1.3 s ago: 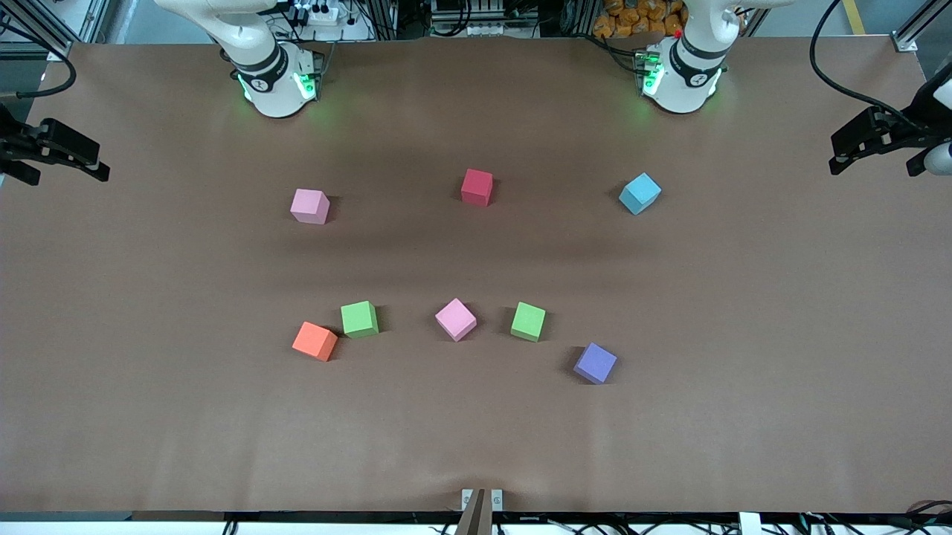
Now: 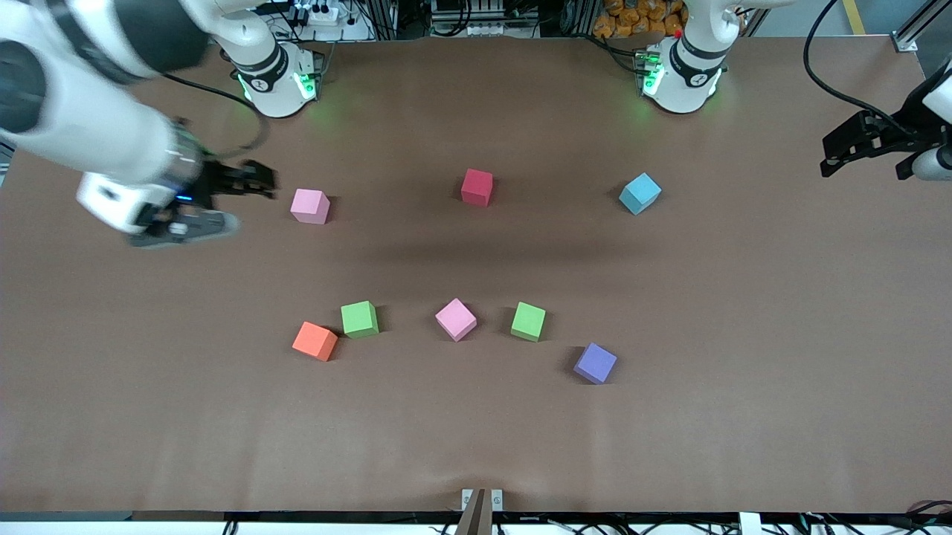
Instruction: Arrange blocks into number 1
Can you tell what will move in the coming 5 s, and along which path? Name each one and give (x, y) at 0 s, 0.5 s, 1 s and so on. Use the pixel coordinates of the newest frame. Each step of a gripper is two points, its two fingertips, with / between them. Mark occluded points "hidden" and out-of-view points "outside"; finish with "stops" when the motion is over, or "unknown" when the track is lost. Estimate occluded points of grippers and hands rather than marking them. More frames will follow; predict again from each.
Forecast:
red cube: (478, 187) (478, 187) (478, 187) (478, 187) hidden hidden hidden hidden (486, 152) stops
robot's left gripper: (824, 173)/(893, 174) (772, 199)/(831, 205) (629, 285)/(678, 281) (547, 328)/(583, 306) (516, 359)/(542, 328) (510, 347)/(544, 327) (530, 340)/(559, 312) (532, 347)/(550, 311) (523, 345)/(540, 309) stops
robot's right gripper: (221, 204)/(275, 194) (376, 214)/(422, 211) (429, 204)/(470, 208) (449, 194)/(486, 199) (458, 186)/(495, 191) (456, 186)/(489, 190) (469, 179)/(491, 181) (476, 160)/(497, 162) (476, 153)/(498, 154) (471, 151)/(501, 152) (473, 150)/(509, 153)

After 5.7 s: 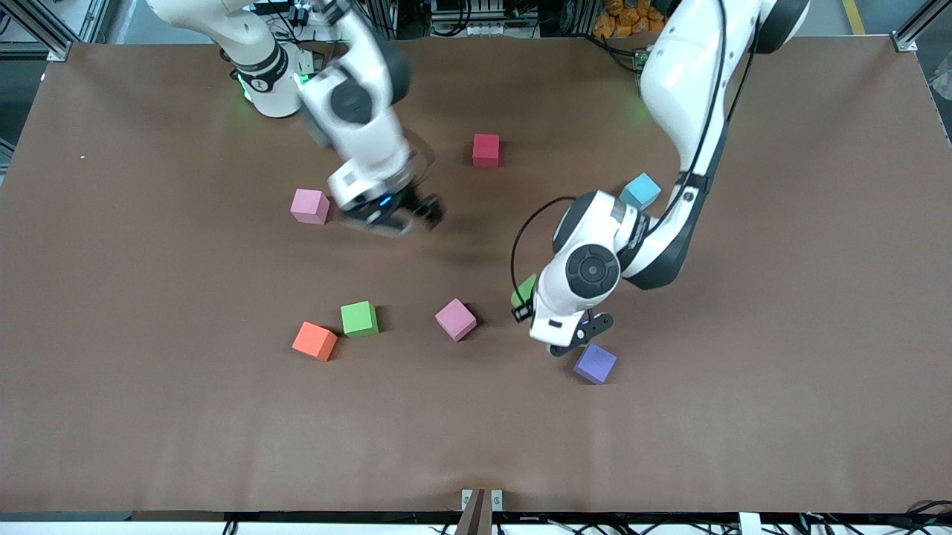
green cube: (530, 294) hidden (478, 220) (479, 206) (480, 195) (479, 189) (481, 184) stops
green cube: (360, 318) (360, 318) (360, 318) (360, 318) (360, 318) (360, 318) (369, 314) (384, 308) (396, 300) (405, 292) (471, 240)
robot's left gripper: (524, 312)/(547, 299) (472, 239)/(495, 237) (465, 214)/(485, 217) (466, 206)/(486, 210) (469, 193)/(489, 198) (468, 191)/(488, 196) (468, 186)/(487, 191) (470, 183)/(489, 188) (462, 180)/(496, 187) (468, 185)/(509, 187) (567, 231)/(616, 225)
robot's right gripper: (393, 216)/(432, 225) (316, 293)/(353, 308) (317, 320)/(342, 350) (337, 311)/(353, 347) (341, 306)/(356, 342) (351, 305)/(365, 335) (359, 308)/(371, 329) (375, 301)/(392, 318) (385, 292)/(405, 306) (390, 289)/(411, 302) (454, 242)/(478, 245)

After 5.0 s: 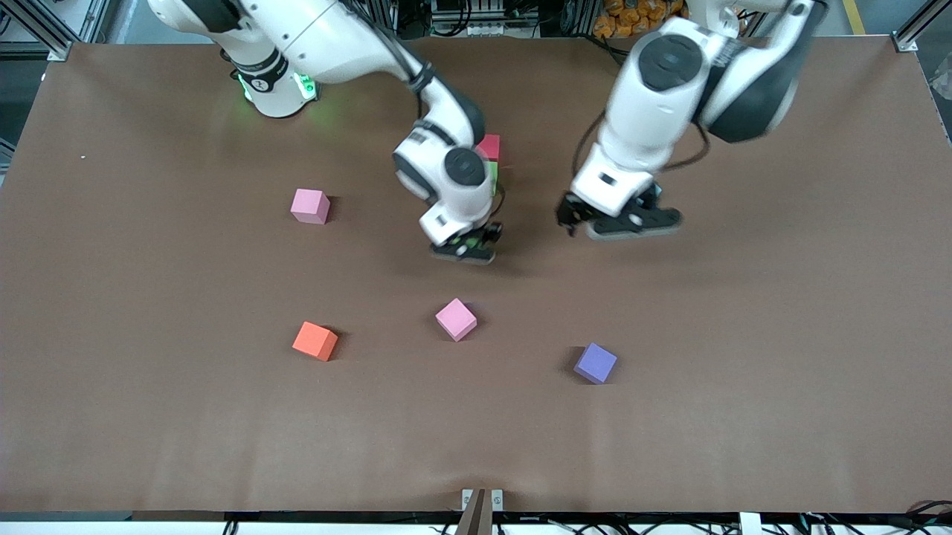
green cube: (473, 238) (485, 214) (484, 209) (483, 205) stops
robot's left gripper: (570, 233)/(620, 228) (624, 271)/(672, 262) (629, 324)/(669, 308) (617, 343)/(655, 326) (608, 354)/(644, 334) (598, 373)/(628, 346) (590, 384)/(617, 354) (586, 385)/(612, 355) (587, 379)/(614, 349) (586, 378)/(613, 349) (582, 374)/(606, 351)
robot's right gripper: (456, 240)/(480, 243) (468, 220)/(491, 220) (469, 208)/(492, 208) (468, 203)/(492, 202) (469, 203)/(493, 202) (469, 201)/(493, 200) (463, 201)/(499, 201) (428, 241)/(467, 250) (290, 307)/(327, 325) (291, 326)/(326, 342) (294, 333)/(330, 345)

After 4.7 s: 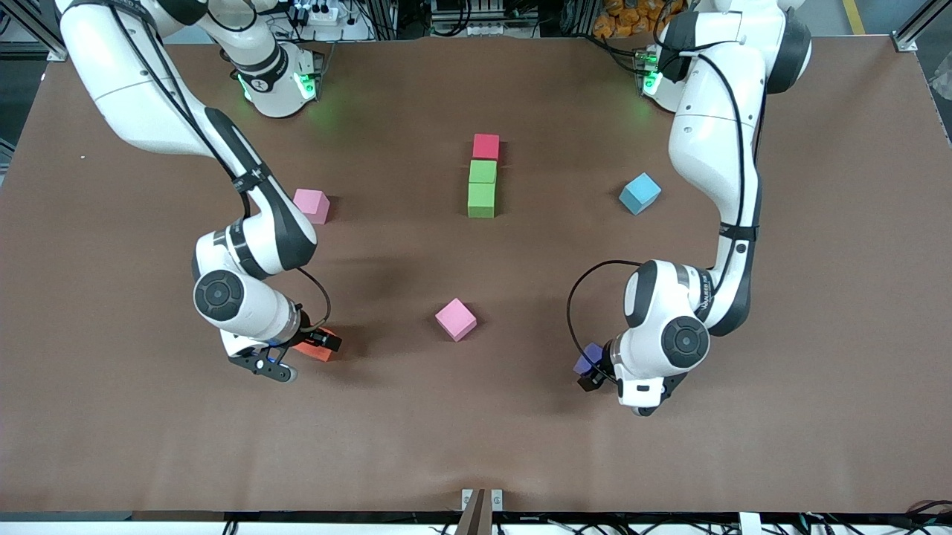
purple cube: (595, 363) hidden hidden hidden hidden (483, 248) (483, 237) (483, 233) hidden hidden hidden
orange cube: (315, 342) (317, 342) (318, 342) (321, 342) (328, 341) (333, 340) (339, 337) (349, 331) (375, 313) (411, 292) (446, 272)
robot's left gripper: (585, 378)/(612, 350) (575, 367)/(594, 352) (521, 323)/(544, 313) (482, 274)/(507, 270) (471, 251)/(495, 249) (466, 234)/(490, 233) (467, 228)/(491, 228) (459, 227)/(493, 226) (462, 234)/(505, 228) (602, 248)/(654, 238) (698, 253)/(755, 248)
robot's right gripper: (297, 332)/(333, 345) (288, 335)/(324, 346) (298, 335)/(328, 345) (312, 339)/(335, 345) (319, 337)/(344, 342) (322, 335)/(347, 340) (326, 334)/(351, 338) (336, 329)/(361, 332) (361, 310)/(387, 312) (441, 264)/(467, 264) (457, 256)/(482, 256)

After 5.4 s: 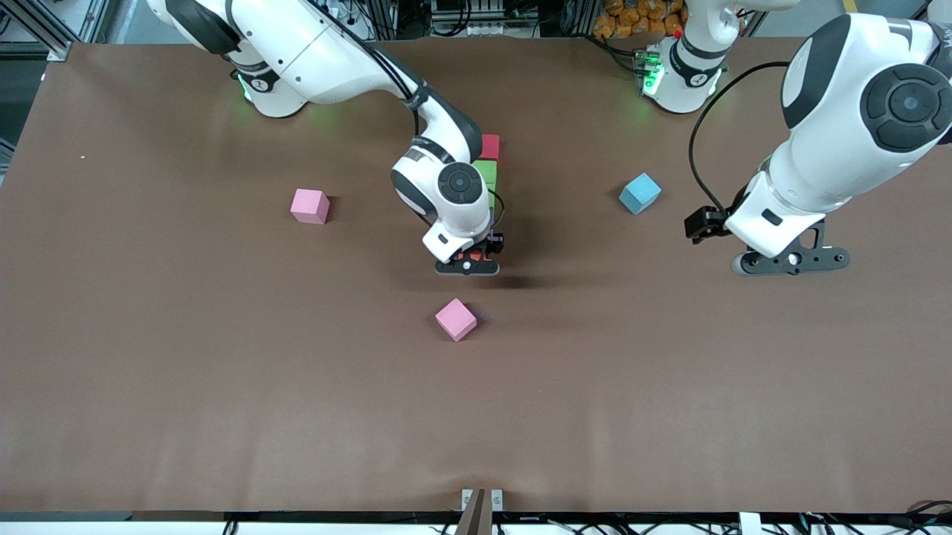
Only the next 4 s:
robot's left gripper: (695, 240)/(752, 236) (698, 230)/(755, 230) (697, 228)/(754, 229) (697, 224)/(756, 225) (721, 216)/(784, 216) (804, 196)/(869, 190) stops
robot's right gripper: (461, 254)/(485, 254) (465, 249)/(489, 249) (471, 244)/(494, 245) (470, 243)/(497, 244) (456, 264)/(497, 269) (312, 304)/(357, 310) (178, 311)/(229, 310) (84, 243)/(146, 241) (13, 184)/(84, 184)

